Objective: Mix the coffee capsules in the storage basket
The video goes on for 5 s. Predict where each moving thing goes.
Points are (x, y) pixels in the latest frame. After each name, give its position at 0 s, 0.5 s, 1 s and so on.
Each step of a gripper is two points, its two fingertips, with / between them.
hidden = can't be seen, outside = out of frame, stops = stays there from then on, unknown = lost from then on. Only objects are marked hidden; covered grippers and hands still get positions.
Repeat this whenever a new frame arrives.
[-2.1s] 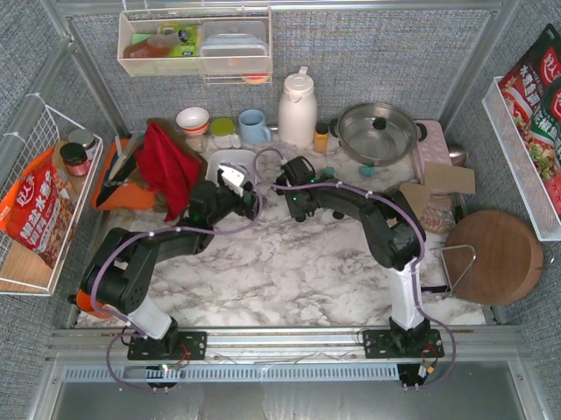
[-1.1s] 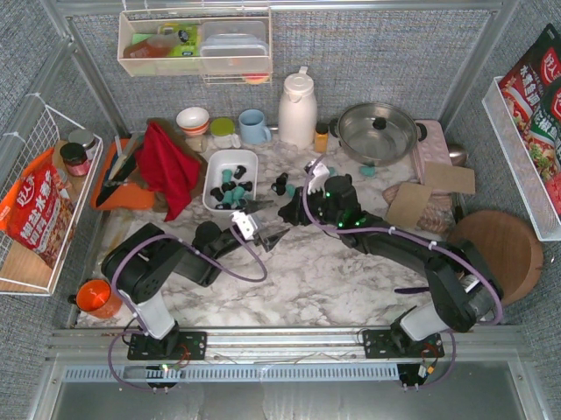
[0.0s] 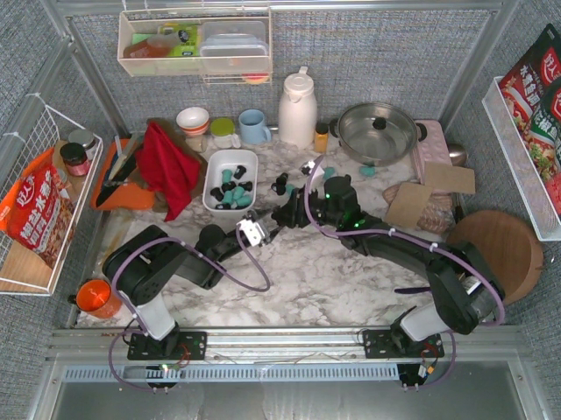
black coffee capsule: (277, 215) (267, 200) (249, 179) (246, 179) (246, 179) hidden hidden hidden hidden hidden hidden
teal coffee capsule: hidden hidden hidden hidden hidden hidden (307, 212) (305, 206) (305, 202) (306, 201) (292, 187)
robot's left gripper: (281, 208)/(289, 223) (268, 198)/(279, 211) (240, 173)/(252, 178) (231, 177)/(253, 182) (229, 179)/(252, 187) (235, 180)/(258, 187) (268, 191)/(288, 203) (290, 198)/(302, 211) (302, 200)/(309, 209) (307, 203)/(311, 209) (294, 191)/(299, 195)
robot's right gripper: (272, 214)/(278, 211) (297, 198)/(310, 193) (319, 198)/(340, 187) (319, 209)/(334, 195) (321, 208)/(330, 198) (320, 208)/(328, 198) (304, 218)/(309, 205) (301, 215)/(305, 201) (300, 214)/(305, 200) (301, 211)/(307, 197) (302, 218)/(315, 189)

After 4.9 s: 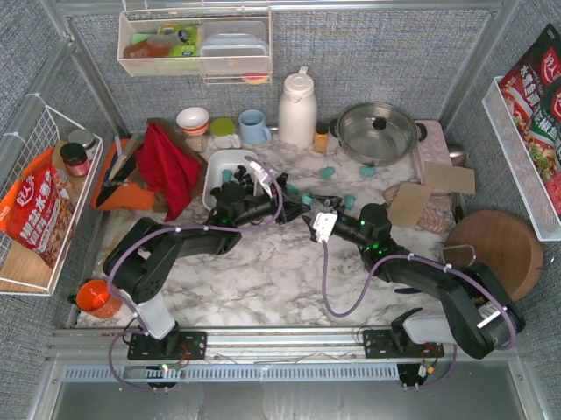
teal coffee capsule: (307, 199) (274, 173) hidden hidden hidden hidden (216, 176) stops
teal coffee capsule: (306, 197) (306, 197) (306, 197) (306, 198) (307, 199) (309, 201) (297, 197) (286, 204) (282, 209) (278, 208) (253, 183)
robot's left gripper: (305, 201)/(310, 206) (248, 167)/(256, 168) (228, 170)/(244, 168) (212, 173)/(237, 173) (221, 174)/(247, 177) (226, 178)/(252, 183) (257, 204)/(277, 225) (272, 197)/(289, 224) (278, 199)/(290, 220) (280, 203)/(289, 217) (251, 178)/(263, 188)
robot's right gripper: (302, 215)/(309, 195) (312, 183)/(338, 163) (307, 188)/(331, 183) (298, 185)/(316, 189) (301, 191)/(316, 197) (307, 196)/(314, 199) (292, 189)/(299, 189) (281, 203)/(285, 200) (276, 214)/(280, 210) (277, 214)/(284, 208) (294, 197)/(307, 190)

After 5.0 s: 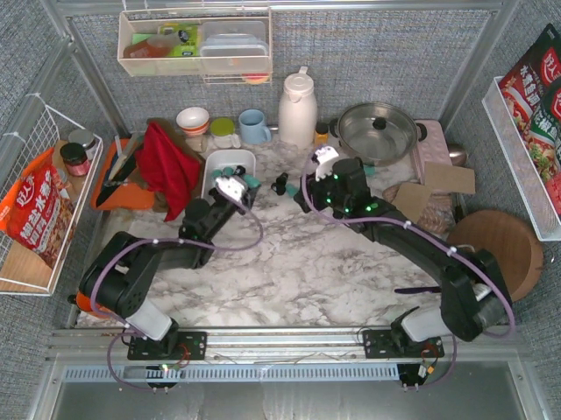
teal coffee capsule: (252, 181) hidden (228, 172) (229, 175) hidden (232, 178) (232, 178) (232, 178) (232, 178) hidden hidden
teal coffee capsule: (292, 190) (292, 190) (292, 190) (293, 192) (298, 192) (292, 203) (286, 206) (280, 208) (265, 197) (240, 182) hidden
robot's left gripper: (249, 176)/(261, 185) (228, 162)/(240, 165) (221, 171)/(245, 176) (221, 169)/(246, 176) (241, 185)/(264, 199) (264, 196)/(281, 221) (276, 194)/(291, 219) (281, 200)/(289, 213) (259, 190)/(270, 201) (228, 174)/(241, 178) (227, 165)/(239, 168)
robot's right gripper: (294, 196)/(308, 189) (286, 184)/(299, 177) (284, 190)/(296, 183) (285, 189)/(292, 185) (290, 186)/(296, 182) (284, 196)/(290, 194) (278, 204)/(283, 201) (276, 205)/(280, 202) (279, 186)/(291, 181) (272, 185)/(281, 175) (270, 189)/(278, 179)

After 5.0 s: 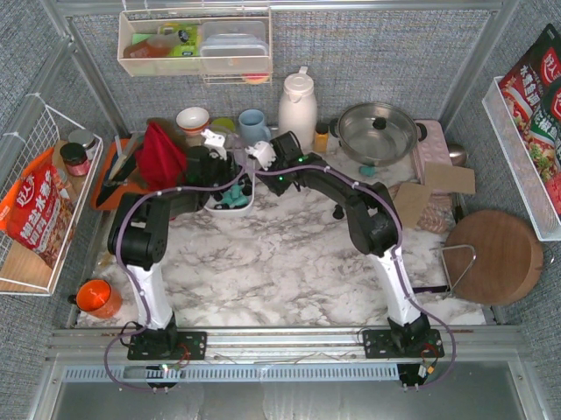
black coffee capsule: hidden hidden (282, 192) (277, 196) (274, 200) (273, 200) (271, 202) (253, 185) (243, 178) hidden hidden
robot's left gripper: (227, 165)/(239, 168) (219, 166)/(243, 172) (231, 181)/(254, 194) (256, 192)/(274, 216) (268, 188)/(285, 215) (274, 195)/(283, 209) (272, 197)/(281, 211) (249, 181)/(262, 191) (228, 177)/(241, 182) (219, 187)/(235, 192) (219, 184)/(244, 194)
robot's right gripper: (270, 189)/(278, 179) (273, 192)/(278, 184) (276, 188)/(282, 181) (275, 199)/(282, 194) (272, 204)/(277, 200) (271, 204)/(276, 200) (269, 202)/(279, 196) (276, 168)/(291, 164) (279, 167)/(294, 167) (282, 174)/(292, 175) (288, 178)/(296, 178)

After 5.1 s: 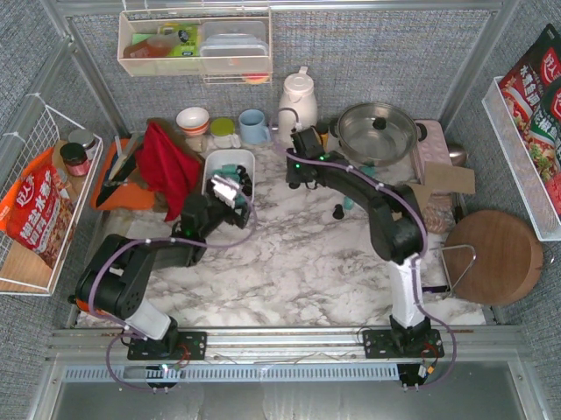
black coffee capsule: (294, 183) (279, 200) (275, 206) (274, 204) (268, 198) (243, 178) hidden hidden (241, 166) stops
robot's left gripper: (231, 189)/(254, 205) (267, 190)/(283, 217) (273, 189)/(289, 216) (280, 198)/(288, 212) (273, 193)/(283, 207) (230, 180)/(243, 186) (231, 161)/(244, 165) (230, 164)/(253, 172) (226, 162)/(253, 172) (214, 181)/(240, 181) (212, 184)/(238, 184)
robot's right gripper: (287, 177)/(295, 177) (276, 197)/(282, 195) (272, 203)/(278, 200) (271, 203)/(277, 201) (276, 201)/(289, 195) (301, 205)/(328, 193) (310, 204)/(338, 191) (316, 204)/(345, 192) (328, 203)/(358, 198) (330, 199)/(349, 201) (334, 204)/(346, 205)

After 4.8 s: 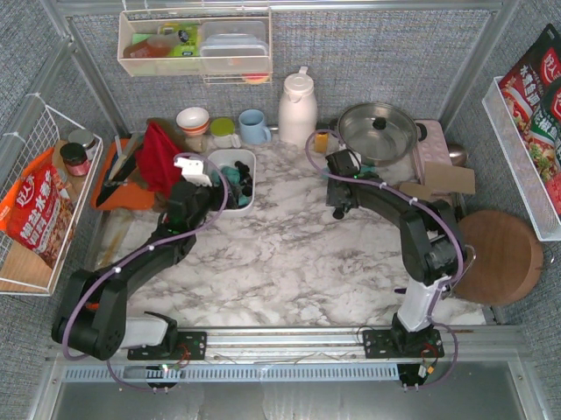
black coffee capsule: (338, 212) (338, 212) (335, 209) (302, 212) (287, 215) (285, 217) (284, 220) (284, 219) (279, 213) (251, 190) hidden
robot's left gripper: (213, 186)/(239, 186) (213, 186)/(239, 186) (232, 192)/(257, 198) (269, 205)/(288, 225) (288, 206)/(303, 232) (285, 203)/(301, 227) (288, 206)/(303, 230) (290, 211)/(300, 226) (280, 205)/(292, 218) (232, 174)/(248, 177) (218, 195)/(232, 195)
robot's right gripper: (333, 201)/(346, 203) (333, 208)/(344, 209) (332, 205)/(339, 205) (297, 207)/(303, 205) (283, 213)/(288, 210) (282, 216)/(286, 213) (280, 219)/(285, 215) (281, 220)/(286, 216) (292, 210)/(305, 202) (313, 209)/(328, 204) (317, 216)/(334, 211)

